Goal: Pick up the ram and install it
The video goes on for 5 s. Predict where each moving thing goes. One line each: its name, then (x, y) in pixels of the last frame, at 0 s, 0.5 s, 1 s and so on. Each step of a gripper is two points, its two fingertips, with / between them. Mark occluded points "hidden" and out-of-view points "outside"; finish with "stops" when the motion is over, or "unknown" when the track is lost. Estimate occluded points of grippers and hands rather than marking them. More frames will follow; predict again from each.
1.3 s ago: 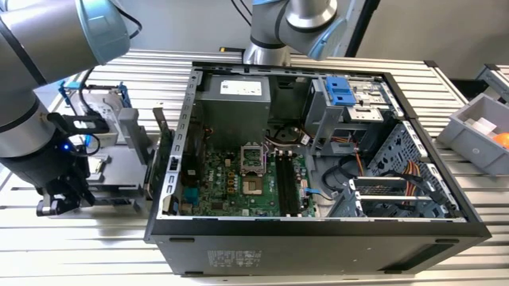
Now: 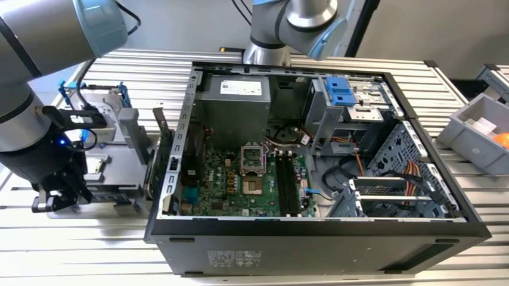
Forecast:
RAM stick: (87, 199) (86, 197) (84, 196) (83, 194) (82, 193) (82, 192) (81, 191) (80, 191) stops
gripper: (85, 201)/(85, 201) (83, 199)/(83, 199) (82, 198)/(82, 198) (81, 197)/(81, 197) (80, 196)/(80, 196) (79, 195)/(79, 195) (79, 194)/(79, 194) (78, 194)/(78, 194) (77, 193)/(77, 193) stops

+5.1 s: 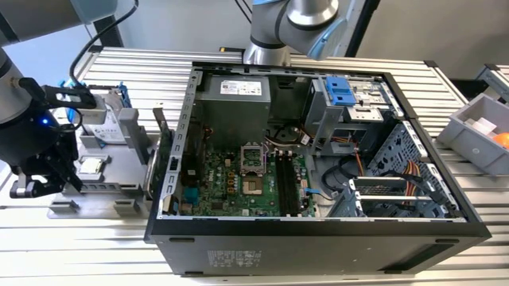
RAM stick: (77, 188) (77, 186) (76, 184) (75, 183) (74, 181) (73, 180) (73, 179) (72, 178) stops
gripper: (75, 189)/(75, 189) (73, 188)/(73, 188) (72, 186)/(72, 186) (70, 184)/(70, 184) (69, 182)/(69, 182) (68, 181)/(68, 181) (67, 180)/(67, 180) (66, 179)/(66, 179) stops

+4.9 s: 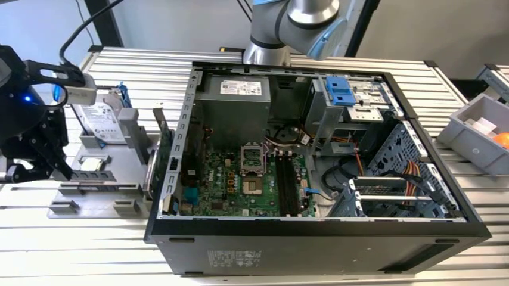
RAM stick: (70, 176) (69, 175) (68, 173) (68, 172) (67, 172) (66, 171) (66, 170) (65, 169) stops
gripper: (64, 177)/(64, 177) (64, 176)/(64, 176) (63, 175)/(63, 175) (62, 174)/(62, 174) (61, 174)/(61, 174) (61, 173)/(61, 173) (60, 172)/(60, 172) (59, 171)/(59, 171) (58, 170)/(58, 170) stops

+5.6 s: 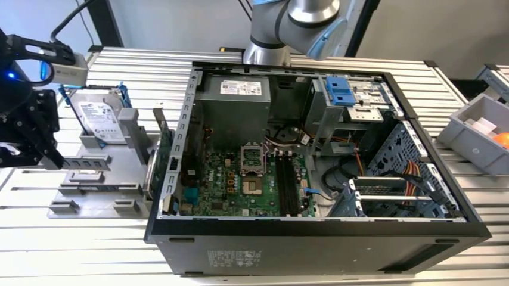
RAM stick: (62, 164) (61, 162) (60, 161) (59, 159) (58, 157) (56, 155) (55, 153) (53, 150) (50, 145) (47, 140) (45, 136)
gripper: (56, 166)/(56, 166) (55, 164)/(55, 164) (53, 162)/(53, 162) (52, 160)/(52, 160) (51, 159)/(51, 159) (49, 157)/(49, 157) (48, 155)/(48, 155) (48, 152)/(48, 152) (47, 148)/(47, 148) (45, 143)/(45, 143) (42, 137)/(42, 137)

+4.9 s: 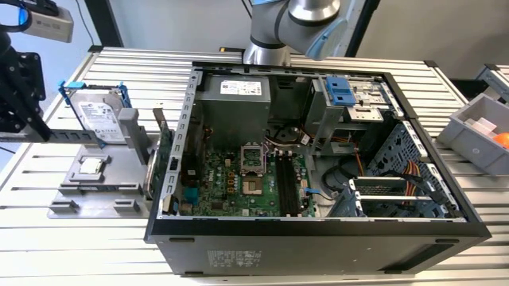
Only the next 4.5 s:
RAM stick: (45, 137) (44, 133) (42, 130) (43, 128) (48, 128) (53, 128) (57, 128) (61, 128) (66, 128) (71, 128)
gripper: (43, 138)/(43, 138) (39, 133)/(39, 133) (37, 129)/(37, 129) (37, 129)/(37, 129) (38, 129)/(38, 129) (45, 129)/(45, 129) (50, 129)/(50, 129) (55, 129)/(55, 129) (59, 129)/(59, 129) (64, 129)/(64, 129)

